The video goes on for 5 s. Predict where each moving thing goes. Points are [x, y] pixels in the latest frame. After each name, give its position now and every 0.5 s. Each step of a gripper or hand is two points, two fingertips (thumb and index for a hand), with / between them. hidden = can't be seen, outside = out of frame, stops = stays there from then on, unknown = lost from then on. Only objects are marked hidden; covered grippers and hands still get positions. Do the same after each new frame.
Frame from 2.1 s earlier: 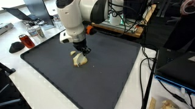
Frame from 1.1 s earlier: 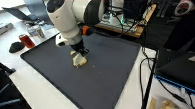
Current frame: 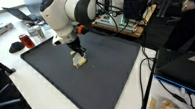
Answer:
white blade with markers: [79, 60] [78, 60] [78, 60] [79, 60] [80, 60] [81, 60] [80, 63] [81, 59] [83, 54] [85, 50] [83, 50]
human hand: [187, 4]/[183, 10] [183, 4]/[180, 10] [187, 5]/[183, 12] [188, 5]/[184, 12] [188, 5]/[184, 11] [189, 5]/[184, 11] outside outside outside outside outside
gripper: [82, 55]/[82, 56] [81, 55]/[82, 55] [80, 55]/[81, 55] [81, 55]/[81, 55] [82, 55]/[82, 55] [84, 55]/[84, 55] [83, 57]/[83, 57] [82, 56]/[82, 56] [85, 51]/[86, 51] [90, 47]/[90, 47] [91, 47]/[91, 48]

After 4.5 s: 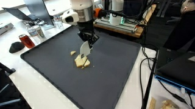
white blade with markers: [86, 50] [83, 50] [81, 51] [78, 52] [75, 55] [73, 56] [72, 54] [70, 52] [72, 46] [74, 41] [71, 38]
gripper: [90, 47]/[90, 47] [91, 47]/[91, 48] [88, 49]/[88, 49] [86, 51]/[86, 51] [83, 53]/[83, 53] [81, 59]/[81, 60] [79, 63]/[79, 64] [77, 56]/[77, 56] [79, 46]/[79, 46] [79, 40]/[79, 40] [77, 35]/[77, 35]

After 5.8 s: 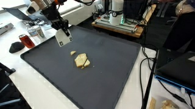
white blade with markers: [64, 37] [62, 44] [61, 51] [62, 55] [63, 52] [64, 50] [65, 47] [66, 45] [68, 46] [69, 47] [70, 49]
gripper: [68, 35]/[69, 35] [65, 41]/[66, 41] [65, 48]/[66, 48] [67, 50]/[68, 50] [67, 47]/[68, 47] [61, 42]/[61, 42] [61, 40]/[61, 40] [64, 40]/[64, 40] [66, 41]/[66, 41] [66, 42]/[67, 42] [67, 44]/[67, 44]

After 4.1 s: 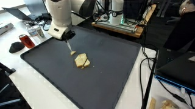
white blade with markers: [69, 46] [70, 48] [71, 49] [71, 50] [71, 51] [71, 51] [70, 51] [70, 52] stops
human hand: outside outside outside outside outside outside outside outside [191, 7]/[188, 13] [190, 9]/[187, 16] [190, 10]/[187, 17]
gripper: [66, 41]/[67, 41] [66, 43]/[67, 42] [67, 45]/[67, 44] [68, 47]/[68, 47] [68, 48]/[68, 48] [67, 49]/[68, 48] [67, 49]/[67, 49] [68, 48]/[68, 48] stops

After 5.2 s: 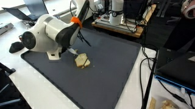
white blade with markers: [72, 51] [71, 52] [70, 53] [69, 52] [69, 51] [69, 49] [70, 46] [71, 41] [71, 37] [69, 34] [68, 31]
gripper: [69, 48]/[69, 47] [70, 47]/[71, 47] [70, 48]/[70, 48] [65, 51]/[66, 50] [66, 49]/[66, 49] [72, 48]/[72, 48] [72, 47]/[73, 47] [75, 42]/[75, 42] [78, 40]/[78, 40] [77, 40]/[78, 40] [73, 34]/[73, 34]

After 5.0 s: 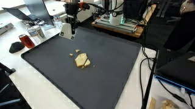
white blade with markers: [68, 31] [67, 32] [66, 33] [61, 37] [57, 41] [59, 41] [63, 41] [67, 40] [66, 38] [63, 39] [62, 41]
human hand: outside outside [170, 3]/[169, 9] [177, 2]/[174, 7] [184, 1]/[180, 5] outside outside outside outside outside [191, 30]/[185, 35]
gripper: [73, 34]/[73, 34] [73, 29]/[73, 29] [72, 34]/[72, 34] [68, 41]/[68, 41] [65, 43]/[65, 43] [63, 40]/[63, 40] [73, 36]/[74, 36] [76, 38]/[76, 39] [75, 39]/[75, 40] [71, 37]/[71, 37] [71, 40]/[71, 41]

